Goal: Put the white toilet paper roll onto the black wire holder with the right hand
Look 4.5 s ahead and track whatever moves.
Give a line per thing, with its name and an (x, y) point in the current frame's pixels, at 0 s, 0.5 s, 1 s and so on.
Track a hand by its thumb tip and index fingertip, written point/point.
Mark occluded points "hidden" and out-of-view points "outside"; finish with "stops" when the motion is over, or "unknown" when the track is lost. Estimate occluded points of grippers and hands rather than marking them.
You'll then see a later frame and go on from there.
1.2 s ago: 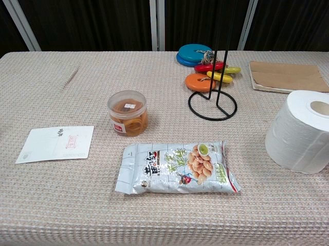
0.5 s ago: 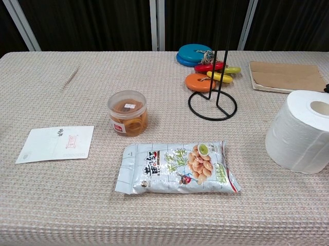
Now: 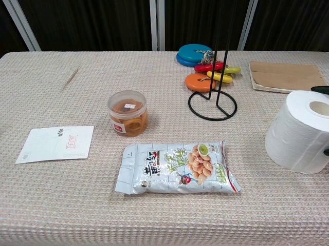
white toilet paper roll: (305, 132) (307, 122) (319, 68) (328, 7) hidden (239, 0) (233, 9) (231, 41) (218, 87) (218, 87)
black five-fingered robot hand: (325, 152)/(312, 89) (326, 137)/(317, 80) (328, 122)/(324, 68) outside outside outside outside (244, 30)/(245, 5) (249, 46)/(260, 16) outside

